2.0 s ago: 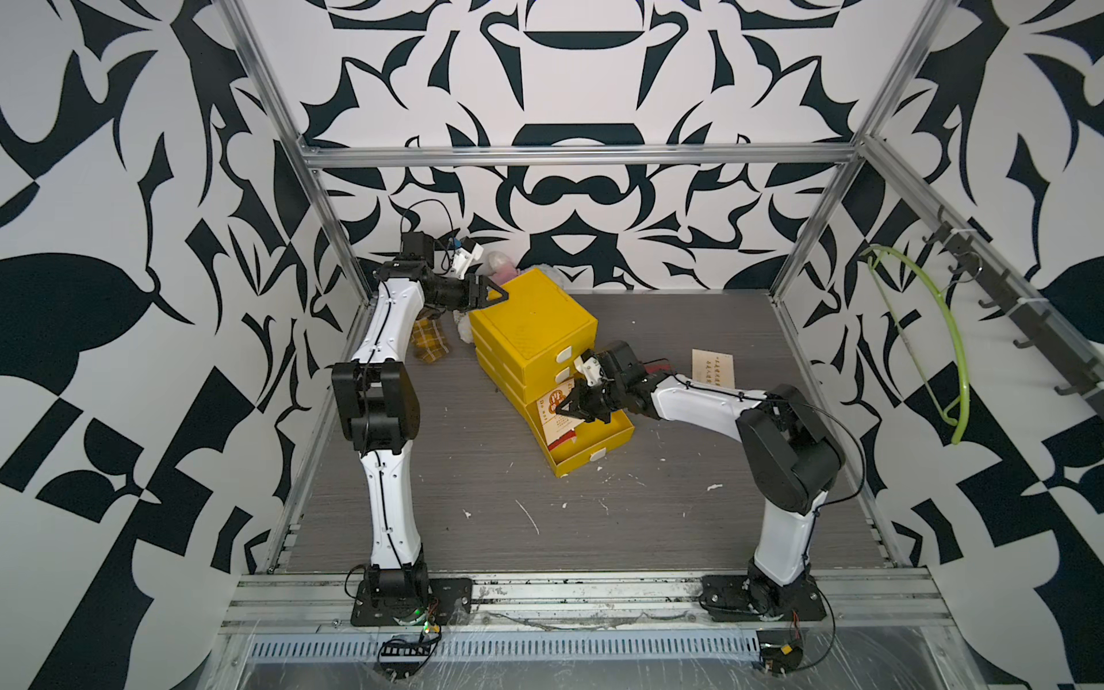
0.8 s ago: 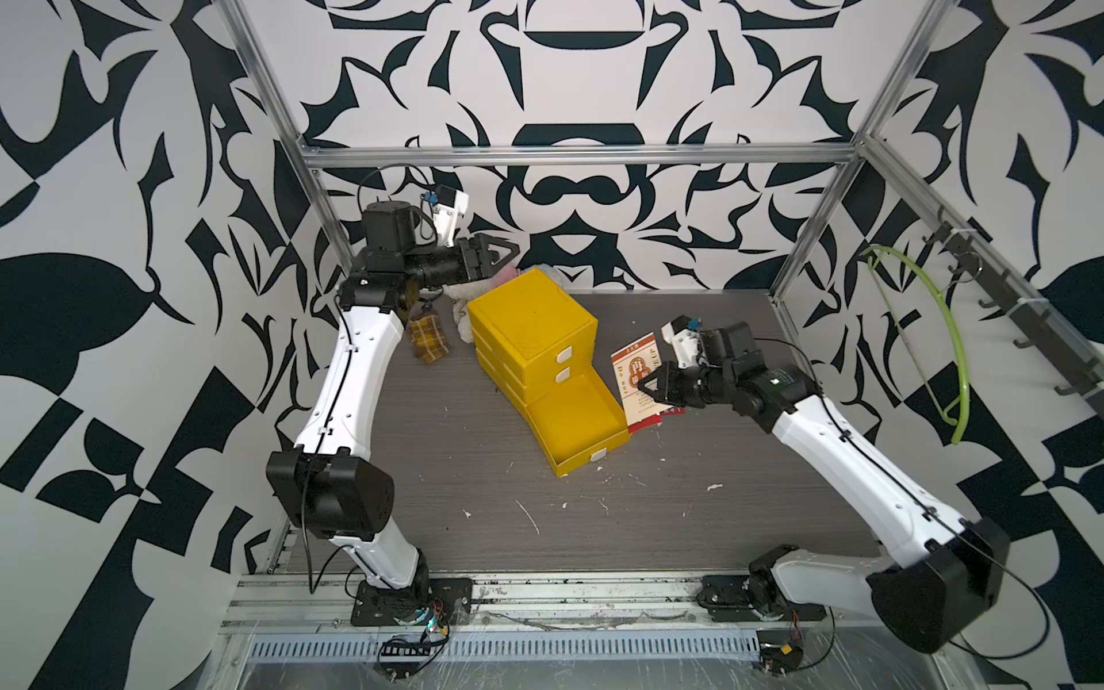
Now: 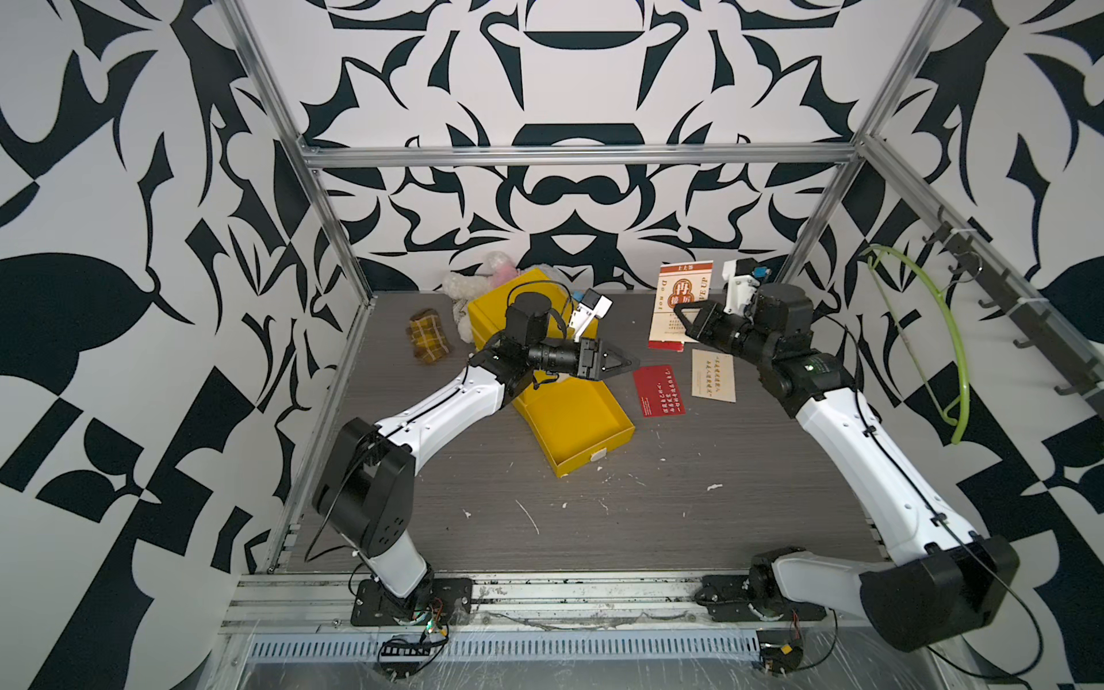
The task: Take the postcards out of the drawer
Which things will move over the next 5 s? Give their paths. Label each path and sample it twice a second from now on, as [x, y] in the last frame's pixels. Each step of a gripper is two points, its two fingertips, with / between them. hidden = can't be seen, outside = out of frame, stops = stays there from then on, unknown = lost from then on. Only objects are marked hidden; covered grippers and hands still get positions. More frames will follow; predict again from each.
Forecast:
cream postcard with red emblem: [681, 302] [680, 295] [676, 293] [676, 293] [678, 292] [678, 292] [678, 292] [680, 300] [682, 310] [690, 319] [693, 359]
red postcard with large white characters: [674, 314] [671, 305] [668, 305] [668, 305] [669, 304] [669, 304] [669, 305] [670, 312] [665, 318] [657, 326] [644, 315]
robot's left gripper: [628, 362]/[637, 362] [640, 353]/[643, 353] [638, 345]/[640, 344] [639, 335]/[641, 335] [639, 340]/[641, 339] [648, 337]/[649, 337] [649, 339]/[649, 339] [645, 345]/[645, 345] [636, 344]/[636, 344] [630, 346]/[630, 346] [608, 338]/[609, 338]
robot's right gripper: [675, 308]/[677, 309] [674, 299]/[675, 300] [672, 298]/[673, 299] [670, 297]/[671, 298] [673, 295]/[674, 295] [673, 295]/[674, 295] [673, 294]/[674, 296] [682, 306]/[684, 307] [684, 317]/[686, 317] [689, 326]/[691, 326] [715, 326]/[717, 327]

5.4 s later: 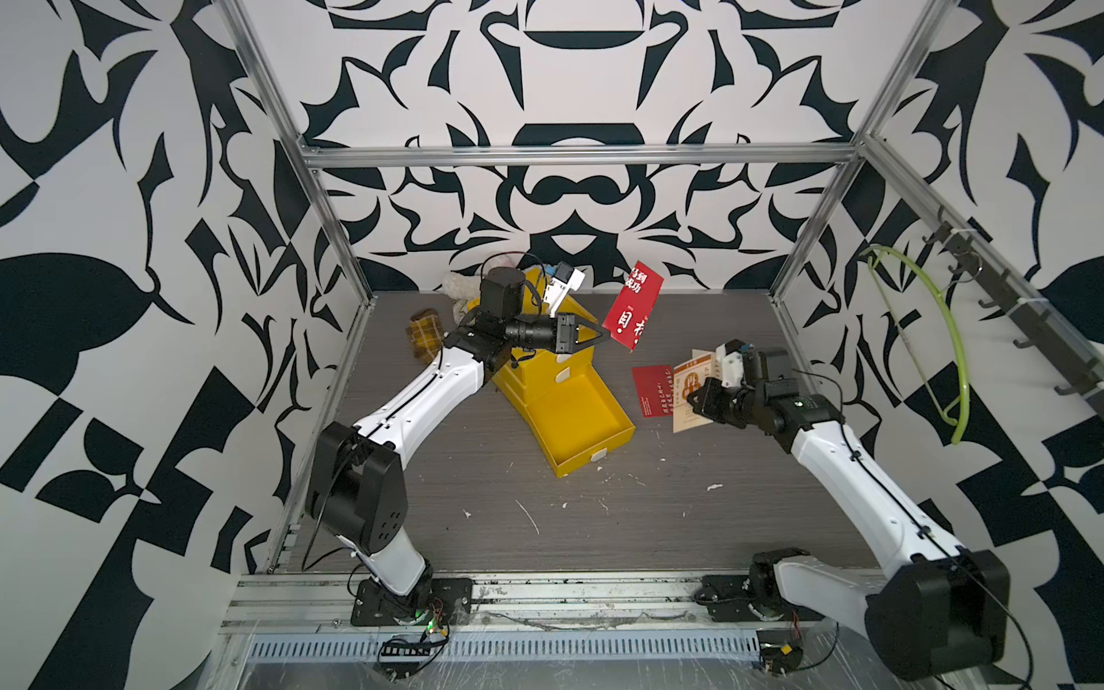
cream postcard with red emblem: [695, 392] [682, 431] [676, 458] stops
red postcard with large white characters: [633, 305] [634, 302] [635, 300] [636, 297] [632, 276] [631, 264] [636, 266] [637, 272] [630, 283] [624, 302] [644, 308]
robot's left gripper: [608, 334]/[608, 334] [608, 329]/[609, 329] [609, 330]/[609, 330] [609, 328]/[610, 328] [601, 304]/[601, 304] [598, 296]/[598, 296] [602, 300]/[602, 300] [605, 304]/[605, 303] [617, 325]/[617, 325] [618, 334]/[618, 334] [612, 337]/[628, 344]
robot's right gripper: [688, 398]/[690, 399] [668, 454]/[670, 455] [673, 461]/[692, 472] [693, 413]/[722, 422] [659, 322]/[678, 325] [655, 282]/[650, 279] [666, 281]/[654, 269] [656, 273]/[652, 270] [642, 277]/[642, 277] [635, 301]/[636, 301] [647, 299]/[648, 299]

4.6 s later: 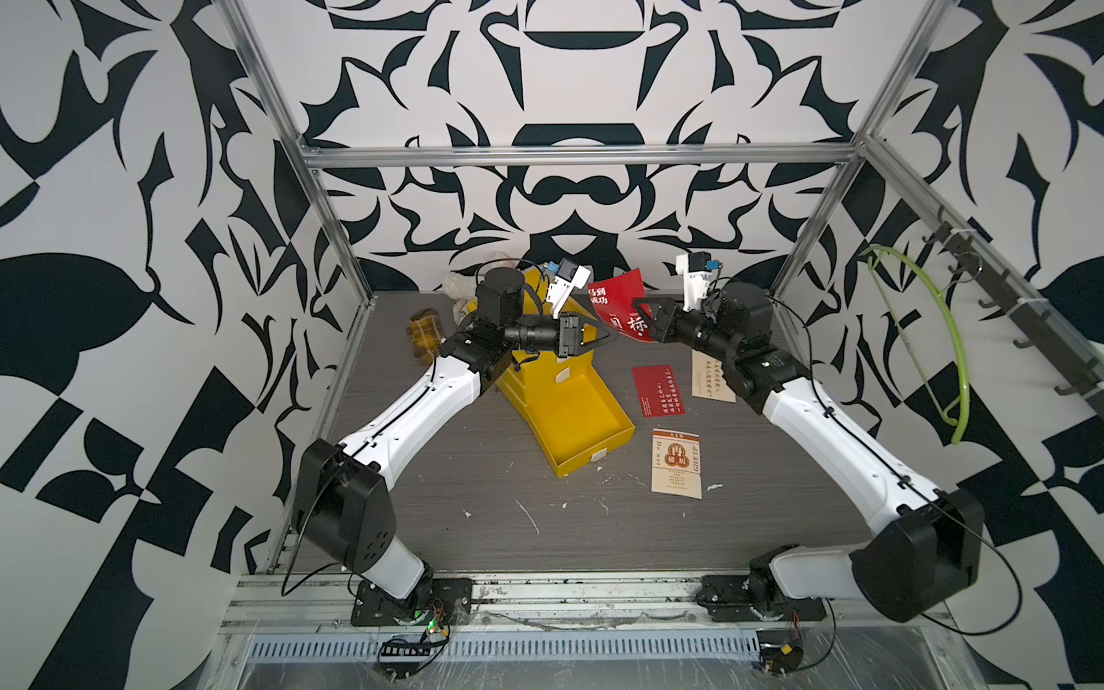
red postcard with large white characters: [623, 305] [647, 308] [690, 374] [721, 429] [724, 446] [732, 459] stops
robot's left gripper: [618, 334]/[618, 335] [611, 339]/[628, 345] [592, 331]/[619, 342] [590, 336]/[618, 346] [591, 340]/[617, 351] [591, 340]/[618, 351] [591, 340]/[618, 351] [561, 315]/[595, 322] [494, 255]/[531, 254] [496, 284]/[527, 281] [502, 288]/[529, 287]
robot's right gripper: [634, 302]/[635, 302] [651, 298]/[653, 298] [691, 349]/[693, 349] [726, 420]/[728, 421] [729, 428]/[731, 429] [749, 445]/[752, 447] [749, 447]/[768, 453] [740, 412]/[753, 417] [670, 413]/[671, 413] [628, 444]/[630, 444] [614, 429]/[616, 429]

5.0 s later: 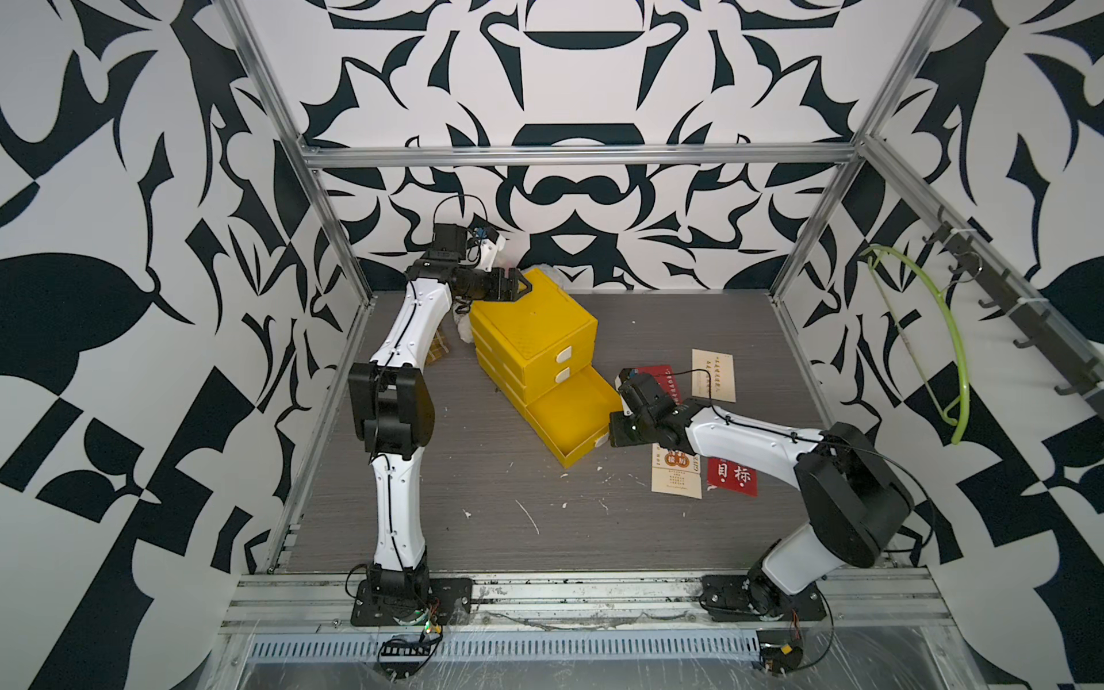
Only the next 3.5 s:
yellow drawer: [573, 414] [555, 395] [541, 378] stops
robot's left gripper: [502, 288]/[529, 287] [505, 288]/[530, 287] [505, 289]/[529, 287] [505, 291]/[528, 289] [500, 292]/[530, 289] [454, 277]/[497, 280] [415, 410]/[459, 407] [412, 403]/[455, 398]
robot's right gripper: [614, 429]/[616, 429] [599, 416]/[600, 416] [577, 392]/[579, 392] [573, 386]/[575, 386] [588, 376]/[590, 376] [675, 369]/[695, 369] [722, 411]/[744, 412] [714, 399]/[738, 400]

